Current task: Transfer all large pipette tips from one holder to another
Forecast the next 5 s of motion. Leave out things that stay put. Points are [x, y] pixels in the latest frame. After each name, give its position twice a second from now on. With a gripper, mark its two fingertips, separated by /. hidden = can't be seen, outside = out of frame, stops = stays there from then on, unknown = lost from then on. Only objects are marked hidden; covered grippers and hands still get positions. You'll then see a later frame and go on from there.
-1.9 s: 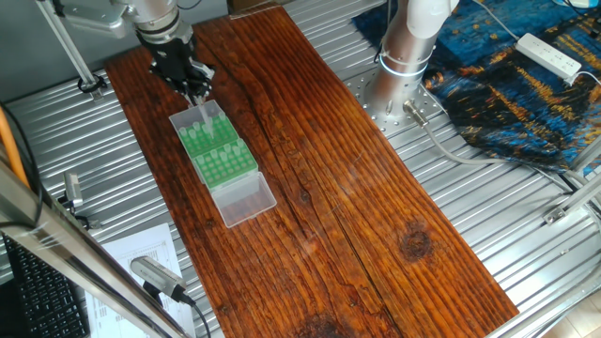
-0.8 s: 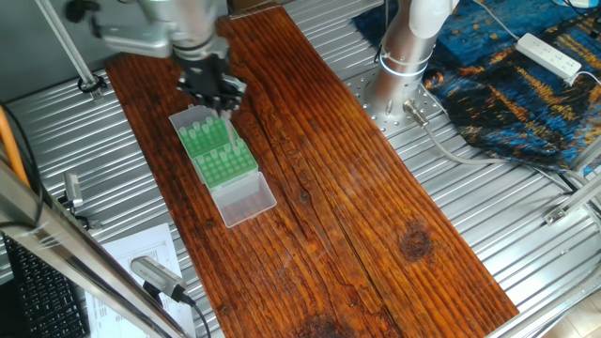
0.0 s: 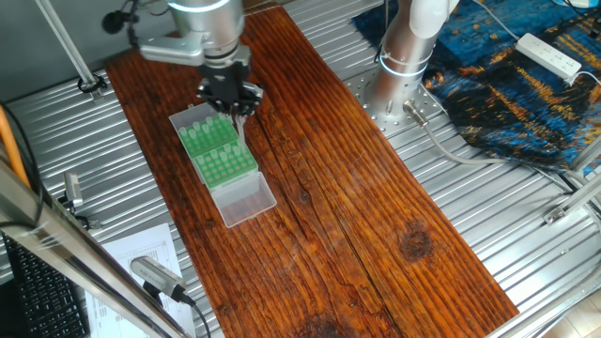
large clear pipette tip: [241, 134] [241, 134] [241, 134] [243, 134] [244, 134] [247, 133] [247, 133] [244, 154] stops
gripper: [239, 120]/[235, 119] [237, 122]/[233, 121] [240, 121]/[236, 120] [241, 122]/[237, 122] [243, 121]/[239, 121] [246, 121]/[242, 120] [247, 120]/[243, 120] [247, 121]/[238, 120] [242, 122]/[233, 121] [216, 122]/[211, 123] [196, 120]/[196, 120]

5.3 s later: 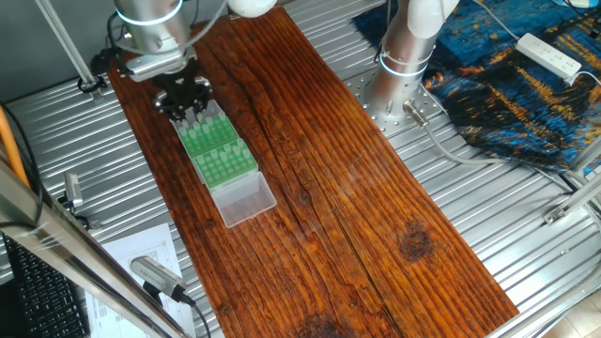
gripper: [195, 121]/[189, 124] [196, 118]/[189, 122] [200, 121]/[193, 125] [206, 125]/[199, 130] stops

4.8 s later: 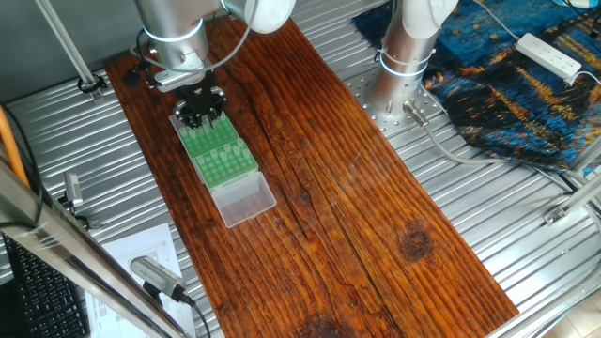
large clear pipette tip: [206, 131] [206, 131] [206, 131] [207, 130] [206, 128] [204, 126] [205, 122] [206, 120] [206, 117] [204, 113] [202, 110]
gripper: [210, 128]/[203, 132] [210, 127]/[203, 131] [210, 128]/[203, 131] [210, 128]/[203, 131] [207, 127]/[203, 129] [203, 125]/[199, 127] [203, 118]/[200, 119] [204, 112]/[201, 114] [201, 105]/[197, 107] [201, 99]/[197, 100] [197, 93]/[193, 95]

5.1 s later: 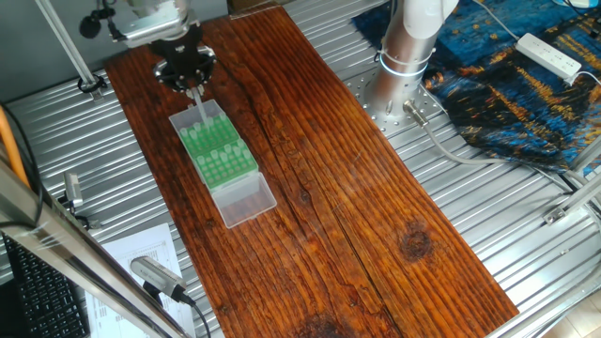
large clear pipette tip: [202, 109] [197, 110] [193, 116] [190, 139] [195, 145] [206, 142] [217, 137] [225, 135] [227, 135] stops
gripper: [195, 93]/[191, 95] [193, 94]/[188, 95] [189, 100]/[184, 101] [187, 123]/[182, 124] [191, 137]/[186, 138] [213, 130]/[208, 131] [221, 126]/[216, 127] [226, 126]/[222, 127] [228, 125]/[224, 126] stops

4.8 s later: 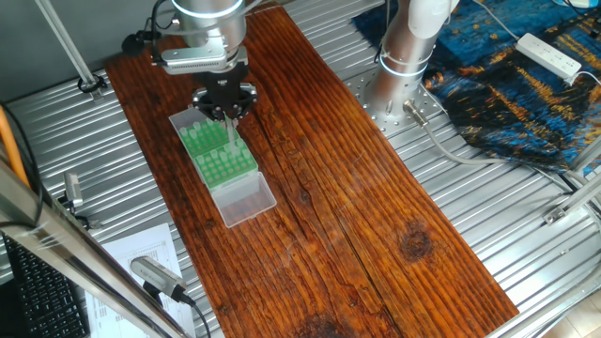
large clear pipette tip: [231, 136] [232, 138] [234, 143] [237, 154] stops
gripper: [230, 124]/[226, 125] [234, 125]/[229, 125] [232, 128]/[228, 129] [233, 128]/[224, 130] [227, 126]/[218, 128] [208, 123]/[199, 125] [196, 128]/[187, 130] [194, 129]/[186, 131] stops

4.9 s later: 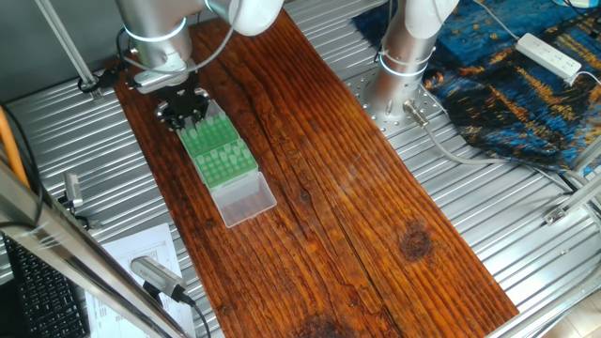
large clear pipette tip: [193, 136] [193, 136] [193, 136] [193, 136] [194, 136] [194, 134] [193, 132] [192, 130] [190, 127] [190, 124] [192, 121]
gripper: [194, 131]/[186, 134] [197, 132]/[189, 135] [197, 133]/[190, 136] [198, 134]/[190, 137] [198, 134]/[190, 137] [196, 135]/[191, 137] [195, 134]/[191, 136] [192, 129]/[188, 131] [190, 126]/[186, 128] [188, 120]/[185, 121] [188, 111]/[184, 113]

